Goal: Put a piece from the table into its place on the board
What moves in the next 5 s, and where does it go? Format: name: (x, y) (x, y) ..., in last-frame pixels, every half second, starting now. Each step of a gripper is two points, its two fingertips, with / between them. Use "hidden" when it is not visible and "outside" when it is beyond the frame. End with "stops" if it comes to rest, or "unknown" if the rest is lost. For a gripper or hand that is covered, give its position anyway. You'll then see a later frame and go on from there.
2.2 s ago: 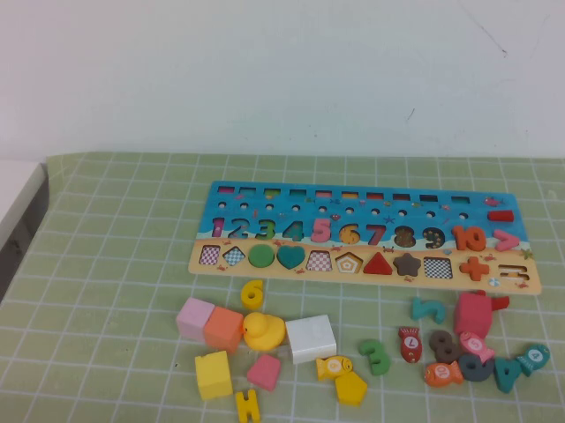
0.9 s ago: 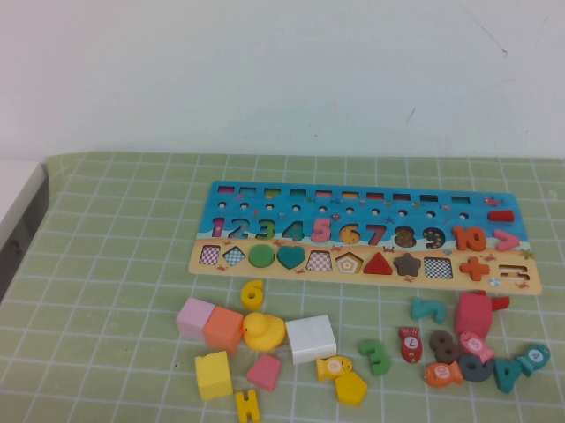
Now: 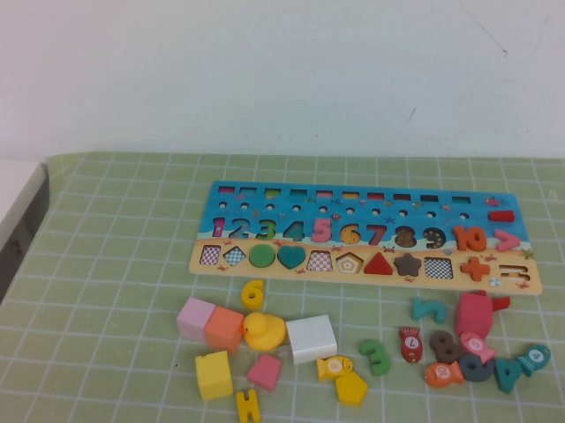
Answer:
yellow number 6 piece: (252, 293) (252, 293) (252, 293) (252, 293) (252, 293) (252, 293) (252, 293) (270, 282) (313, 255) (356, 227) (354, 229)
black robot gripper: outside outside outside outside (162, 234)/(182, 234) (219, 257)/(240, 262) (238, 280)/(262, 287) (258, 281)/(285, 288) (302, 251)/(328, 258) (345, 221)/(370, 228) (343, 224)/(368, 231)

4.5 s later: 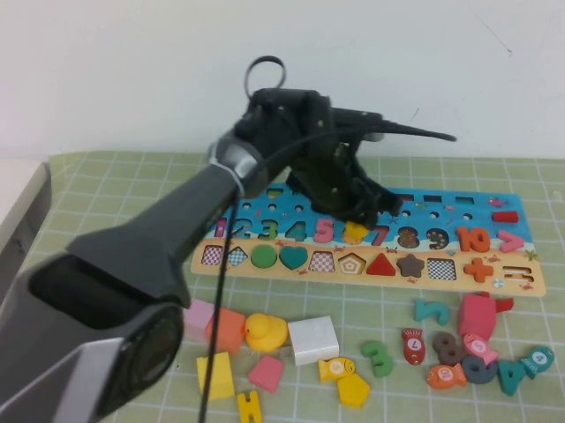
black robot gripper: (345, 221)/(370, 228) (343, 224)/(368, 231) (342, 227)/(366, 233) (340, 229)/(365, 235) (339, 229)/(368, 237) (338, 161)/(369, 167) (338, 109)/(368, 115) outside outside (58, 332)/(64, 346) (28, 367)/(34, 379)

